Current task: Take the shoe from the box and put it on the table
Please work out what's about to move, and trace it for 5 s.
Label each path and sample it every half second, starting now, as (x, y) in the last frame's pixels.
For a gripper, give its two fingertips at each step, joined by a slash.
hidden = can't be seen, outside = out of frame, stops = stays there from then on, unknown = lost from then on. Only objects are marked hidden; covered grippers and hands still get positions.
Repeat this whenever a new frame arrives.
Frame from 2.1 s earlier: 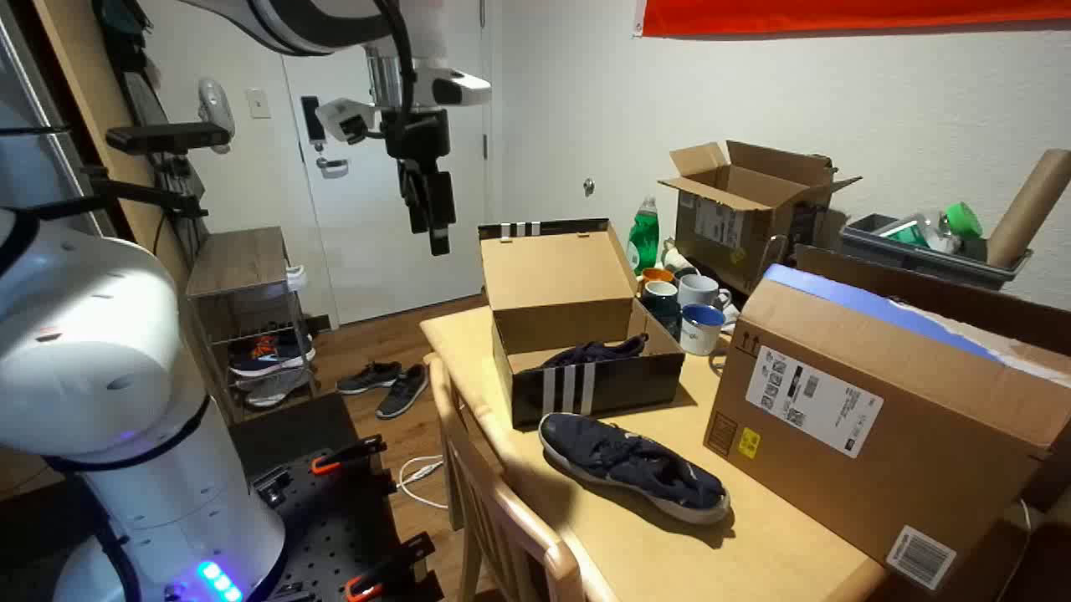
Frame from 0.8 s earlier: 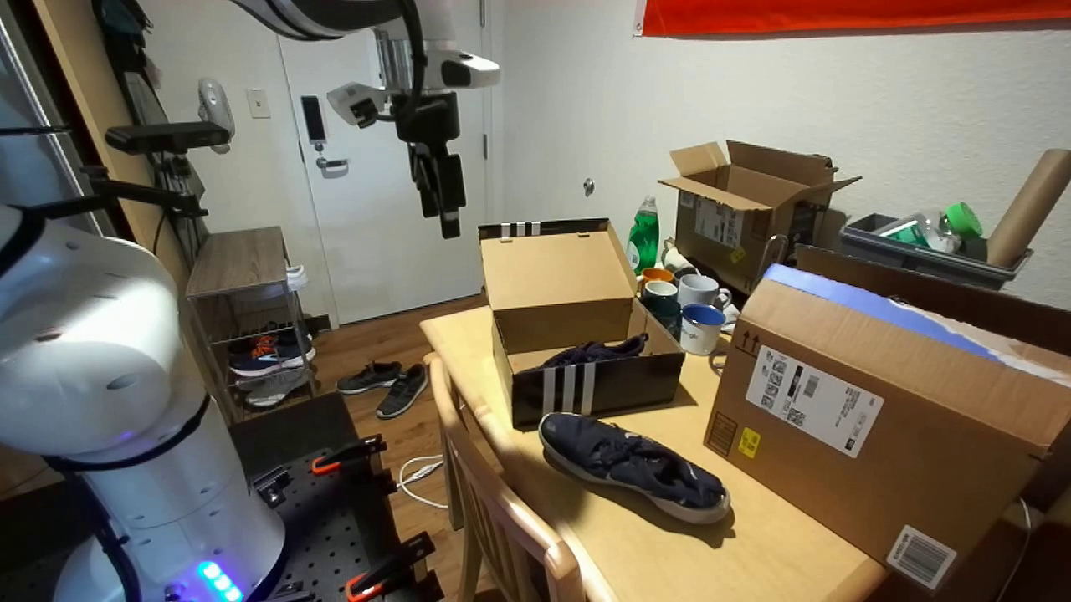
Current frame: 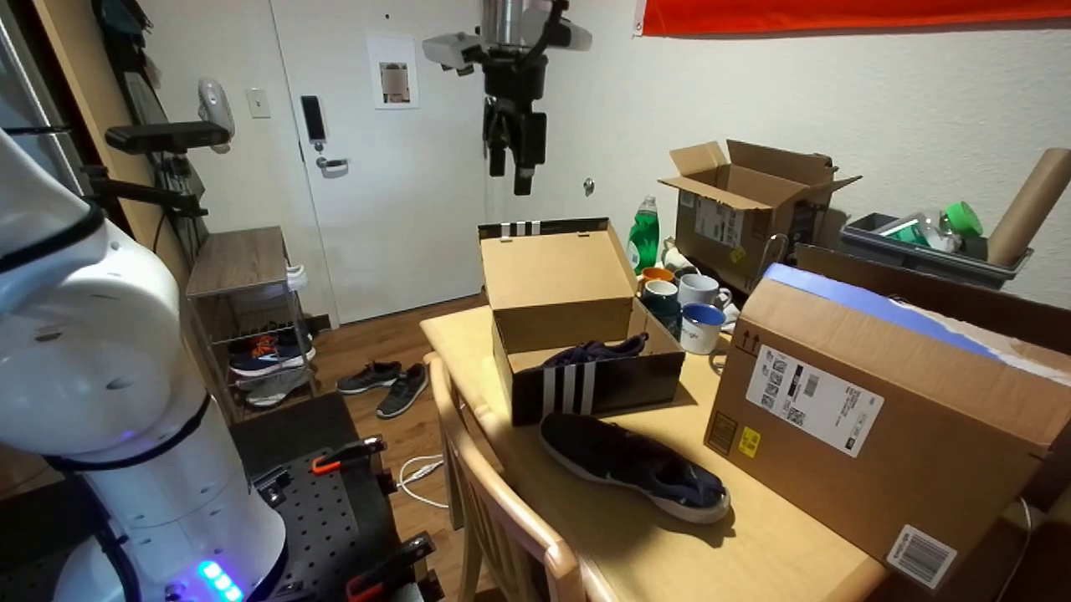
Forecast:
gripper: (523, 194)/(498, 176) (544, 204)/(518, 186) (546, 205)/(520, 187) (549, 238)/(525, 218) (556, 266)/(533, 246) (555, 303)/(534, 281) (557, 313)/(537, 290) (578, 319)/(558, 296) (603, 334)/(582, 311) (615, 353)/(593, 330) (615, 358)/(594, 336)

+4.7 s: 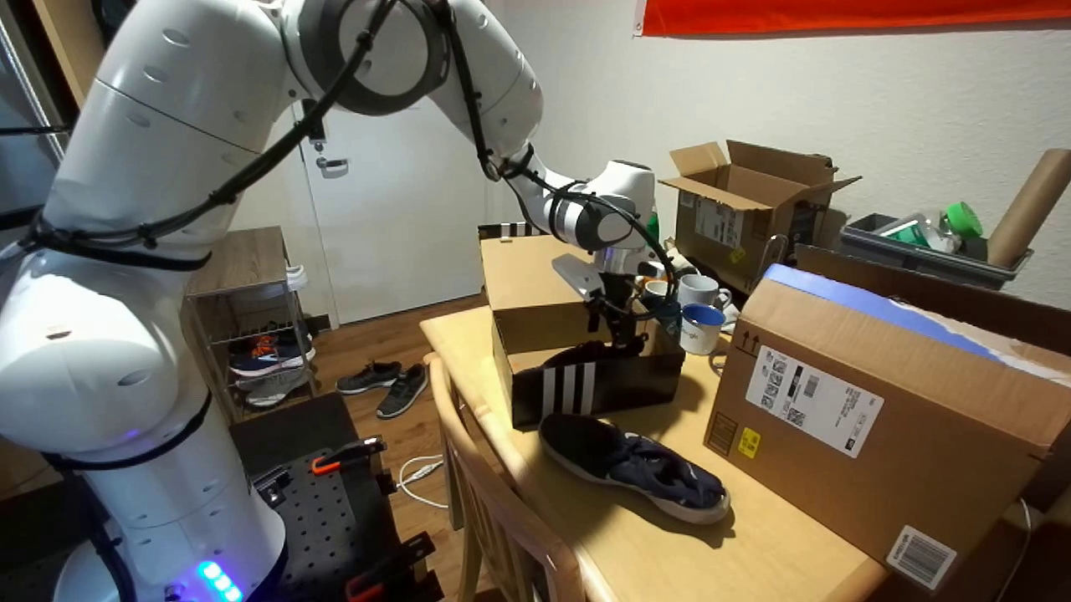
navy sneaker: (587, 368) (587, 368) (587, 368) (587, 365) (587, 349) (588, 342) (589, 340) (584, 349) (578, 371) (591, 390) (619, 431)
gripper: (616, 355)/(594, 332) (612, 362)/(592, 340) (608, 362)/(599, 353) (608, 360)/(604, 356) (614, 340)/(609, 337) (621, 312)/(617, 308) (625, 305)/(621, 301) (614, 332)/(610, 327) (610, 351)/(608, 345) (633, 376)/(630, 369) (667, 419)/(665, 410)

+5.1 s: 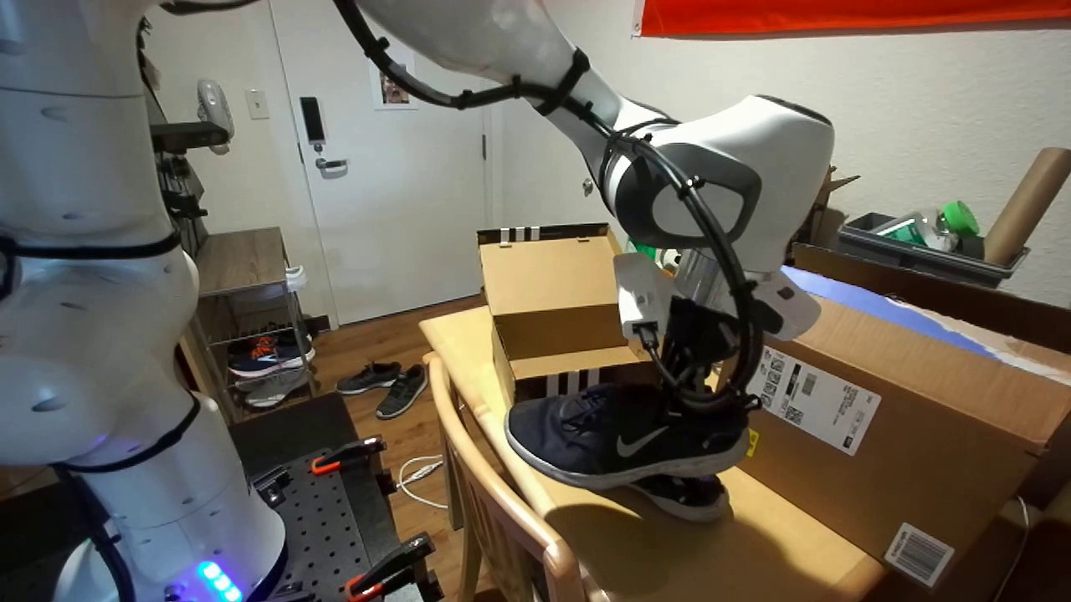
navy sneaker: (623, 436) (608, 457) (615, 478) (623, 479) (623, 481) (623, 483) (608, 490) (594, 490) (598, 487) stops
gripper: (668, 422)/(665, 413) (646, 457)/(648, 448) (640, 487)/(646, 479) (649, 483)/(655, 476) (652, 483)/(658, 477) (649, 488)/(655, 482) (637, 497)/(644, 490) (616, 498)/(624, 491) (620, 493)/(627, 486) (634, 492)/(640, 485) (636, 493)/(647, 480)

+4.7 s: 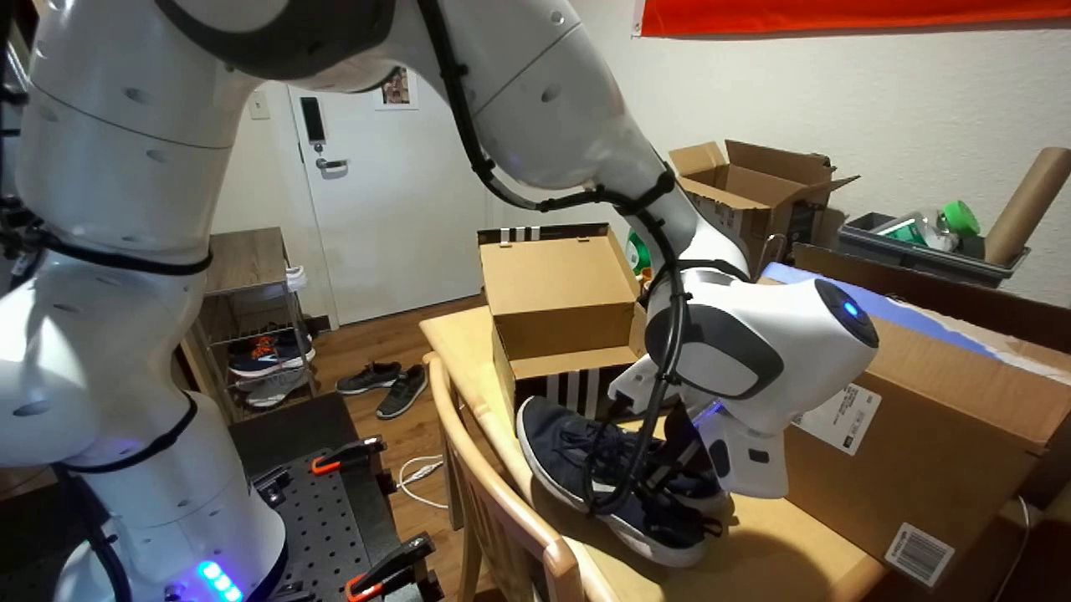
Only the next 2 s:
gripper: (637, 490)/(643, 484) (632, 498)/(651, 475) (633, 494)/(663, 454) (645, 457)/(667, 416) (644, 388)/(649, 351)

